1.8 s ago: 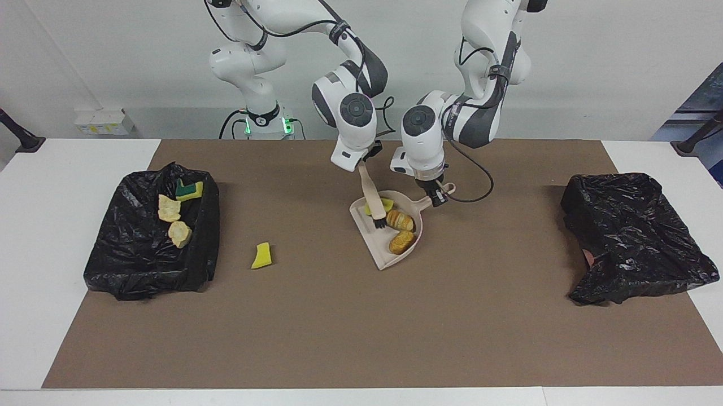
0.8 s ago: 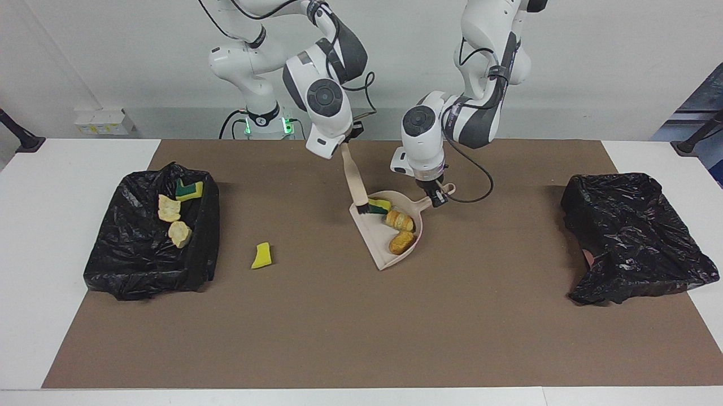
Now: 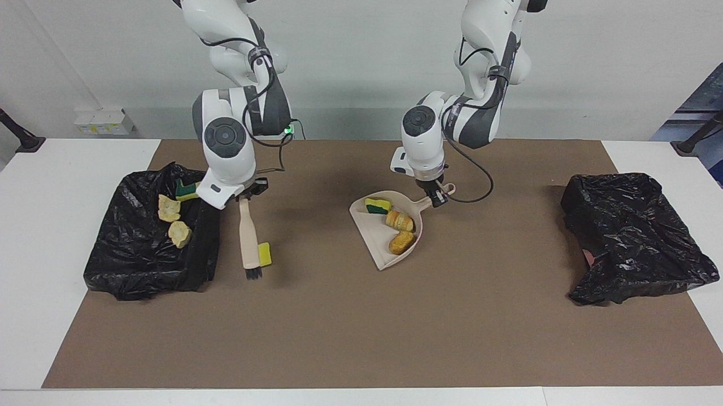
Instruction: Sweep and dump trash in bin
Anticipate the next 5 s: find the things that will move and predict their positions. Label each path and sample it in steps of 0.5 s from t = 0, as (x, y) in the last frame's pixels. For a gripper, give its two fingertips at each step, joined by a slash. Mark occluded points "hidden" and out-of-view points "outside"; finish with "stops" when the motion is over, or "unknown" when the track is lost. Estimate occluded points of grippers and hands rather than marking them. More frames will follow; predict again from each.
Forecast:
beige hand brush: (247, 236) (228, 251) (263, 245) (319, 231) (352, 217) (353, 202) (354, 192) (372, 176) (377, 167) stops
beige dustpan: (391, 226) (391, 226) (391, 226) (391, 226) (391, 226) (396, 229) (412, 236) (453, 238) (501, 235) (579, 218) (627, 207)
yellow sponge piece: (262, 256) (262, 256) (279, 249) (334, 236) (371, 223) (382, 225) (400, 231) (439, 233) (485, 230) (561, 212) (608, 201)
green and yellow sponge: (378, 206) (378, 206) (378, 206) (378, 206) (380, 205) (384, 207) (400, 213) (440, 214) (488, 210) (567, 194) (616, 184)
striped croissant: (400, 221) (400, 221) (400, 221) (400, 221) (401, 221) (405, 225) (422, 231) (463, 235) (511, 235) (587, 221) (636, 210)
golden bread roll: (402, 241) (402, 241) (402, 241) (402, 241) (402, 241) (407, 246) (426, 253) (465, 258) (511, 259) (585, 244) (635, 230)
robot's left gripper: (431, 198)/(436, 206) (431, 198)/(436, 206) (431, 199)/(436, 206) (431, 199)/(436, 206) (431, 200)/(437, 207) (434, 204)/(439, 211) (452, 210)/(458, 217) (493, 214)/(499, 222) (553, 218)/(558, 228) (633, 213)/(638, 222) (692, 198)/(697, 208)
robot's right gripper: (241, 198)/(250, 197) (220, 214)/(229, 213) (252, 210)/(260, 209) (309, 197)/(317, 196) (350, 182)/(358, 181) (348, 163)/(356, 162) (351, 157)/(359, 157) (375, 140)/(383, 139) (370, 138)/(377, 138) (370, 142)/(378, 142) (367, 145)/(387, 144)

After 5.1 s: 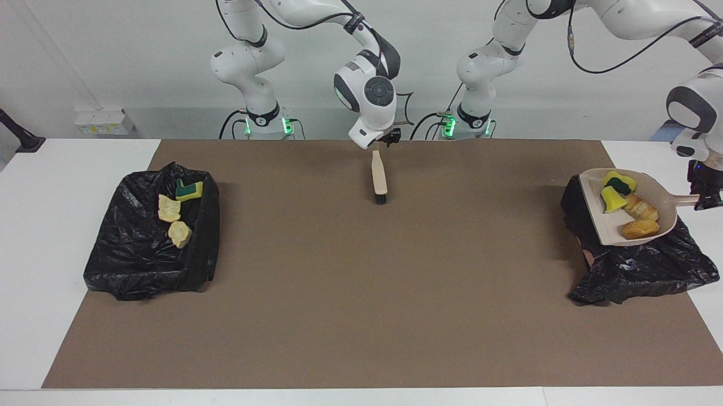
beige dustpan: (631, 206) (662, 214) (688, 215) (697, 212) (691, 207) (640, 215) (573, 222) (501, 223) (443, 226) (408, 244) (391, 257)
yellow sponge piece: (612, 200) (634, 209) (644, 215) (642, 227) (642, 231) hidden (643, 231) stops
green and yellow sponge: (620, 183) (644, 189) (656, 197) (642, 213) (638, 216) hidden (638, 217) stops
striped croissant: (641, 209) (667, 213) (672, 225) (644, 251) (639, 256) stops
golden bread roll: (639, 229) (664, 237) (658, 247) (633, 263) stops
robot's left gripper: (696, 197)/(702, 207) outside outside outside outside (699, 168)/(710, 176) (615, 173)/(627, 180) (519, 170)/(531, 174) (445, 177)/(455, 179) (410, 196)/(420, 198) (386, 211)/(396, 211)
robot's right gripper: (366, 146)/(387, 146) (318, 160)/(347, 164) (251, 149)/(285, 154) (218, 133)/(257, 140) (199, 133)/(240, 139) (199, 134)/(240, 139) (189, 135)/(228, 142) stops

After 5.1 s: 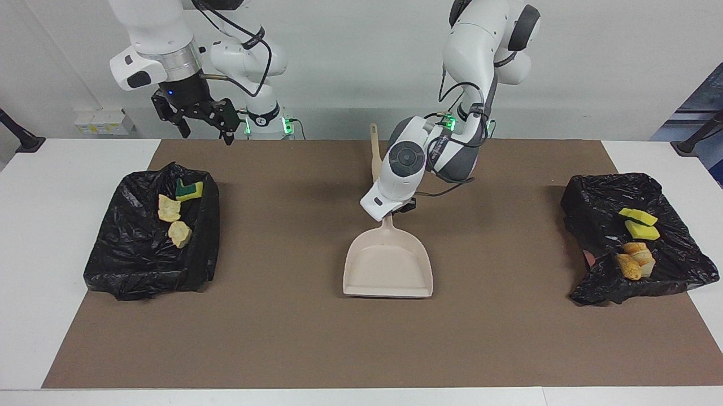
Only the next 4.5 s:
robot's left gripper: (382, 212)/(392, 213) (374, 216)/(401, 217) (404, 215)/(436, 214) (458, 220)/(493, 222) (524, 216)/(561, 218) (563, 203)/(601, 208) (576, 183)/(613, 185) (563, 168)/(601, 169) (564, 154)/(601, 154) (562, 154)/(600, 155)

